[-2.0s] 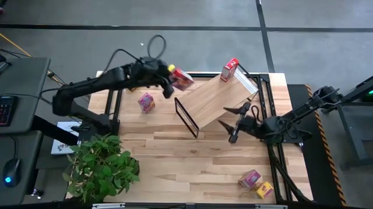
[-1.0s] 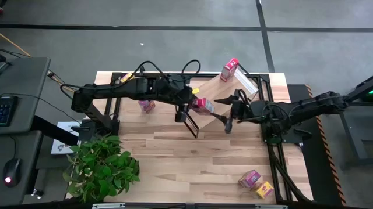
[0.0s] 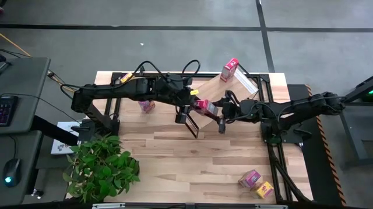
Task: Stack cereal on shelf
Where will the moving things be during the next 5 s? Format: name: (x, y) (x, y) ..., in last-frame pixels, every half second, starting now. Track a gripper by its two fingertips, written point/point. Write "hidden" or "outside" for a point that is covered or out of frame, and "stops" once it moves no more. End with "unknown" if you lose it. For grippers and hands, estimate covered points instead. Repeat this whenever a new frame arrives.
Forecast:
red cereal box: (206, 108) (206, 107) (221, 99) (239, 86) (245, 80) (244, 78) (242, 77) (241, 78) (242, 81) (240, 81) (237, 82)
robot's left gripper: (201, 101)/(200, 107) (200, 99)/(199, 107) (189, 96)/(189, 105) (183, 102)/(181, 110) (177, 116)/(175, 124) stops
robot's right gripper: (204, 114)/(206, 105) (207, 113)/(208, 105) (222, 108)/(224, 101) (237, 91)/(242, 87) (240, 84)/(246, 83) (239, 81)/(245, 81) (237, 81)/(244, 80) (235, 82)/(243, 81) (234, 82)/(245, 81) (231, 86)/(243, 83) (228, 90)/(240, 86)

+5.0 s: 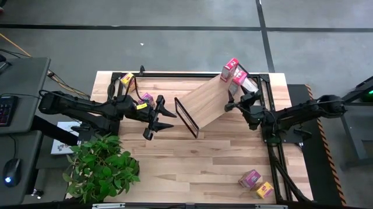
robot's right gripper: (228, 90)/(240, 86) (223, 107)/(232, 99) (220, 113)/(228, 104) (227, 98)/(227, 98) (230, 91)/(230, 91) (232, 85)/(232, 85) (227, 93)/(227, 93) (238, 88)/(238, 88) (235, 84)/(235, 84) (239, 82)/(239, 82) (241, 76)/(241, 76)

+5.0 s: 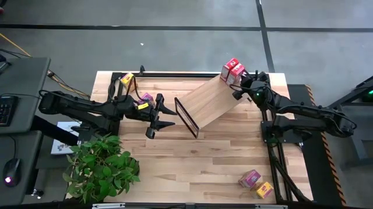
robot's left gripper: (178, 115)/(176, 123) (164, 111)/(163, 120) (161, 94)/(164, 101) (147, 95)/(152, 101) (141, 91)/(148, 96) (143, 95)/(149, 100) (143, 94)/(149, 99) (142, 95)/(148, 100) (142, 96)/(149, 102) (140, 101)/(146, 106) (142, 100)/(148, 105)
robot's right gripper: (241, 76)/(241, 76) (239, 88)/(239, 88) (226, 101)/(226, 101) (220, 102)/(220, 102) stops

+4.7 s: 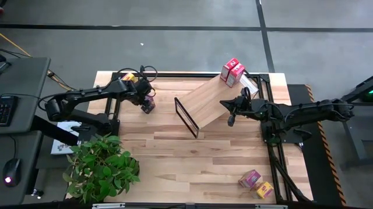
purple cereal box: (147, 103) (147, 103) (153, 91) (171, 68) (199, 79) (211, 80) (213, 80) (218, 77) stops
robot's left gripper: (142, 100)/(148, 105) (143, 101)/(147, 105) (149, 90)/(152, 93) (164, 67)/(168, 70) (197, 78)/(199, 83) (206, 78)/(209, 83) (207, 79)/(210, 84) (208, 77)/(211, 84) (200, 70)/(204, 78) (183, 85)/(184, 94) (167, 92)/(168, 102)
robot's right gripper: (220, 102)/(220, 102) (220, 102)/(220, 102) (220, 102)/(220, 102) (220, 100)/(220, 100) (222, 95)/(222, 95) (233, 85)/(233, 85) (233, 85)/(233, 85) (233, 85)/(233, 85) (233, 85)/(233, 85) (229, 90)/(229, 90) (221, 101)/(221, 100)

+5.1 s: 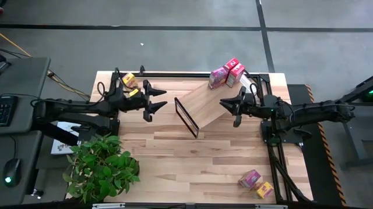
purple cereal box: (249, 179) (249, 179) (249, 179) hidden hidden hidden hidden hidden hidden (212, 140) (218, 100)
robot's right gripper: (220, 102)/(220, 100) (220, 129)/(222, 119) (246, 176)/(247, 162) (250, 186)/(249, 172) (253, 187)/(251, 173) (254, 184)/(251, 170) (253, 182)/(250, 168) (252, 182)/(249, 169) (248, 180)/(246, 173) (217, 144)/(218, 137) (221, 99)/(221, 93)

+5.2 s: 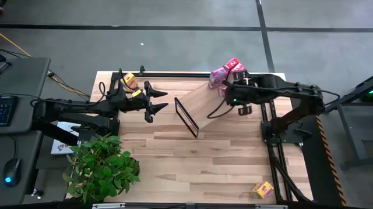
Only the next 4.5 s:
robot's right gripper: (233, 94)/(233, 88) (231, 94)/(229, 89) (229, 93)/(227, 87) (227, 92)/(225, 86) (228, 92)/(226, 86) (227, 91)/(225, 85) (227, 91)/(225, 82) (225, 88)/(223, 79) (225, 88)/(223, 79) (227, 86)/(225, 76)

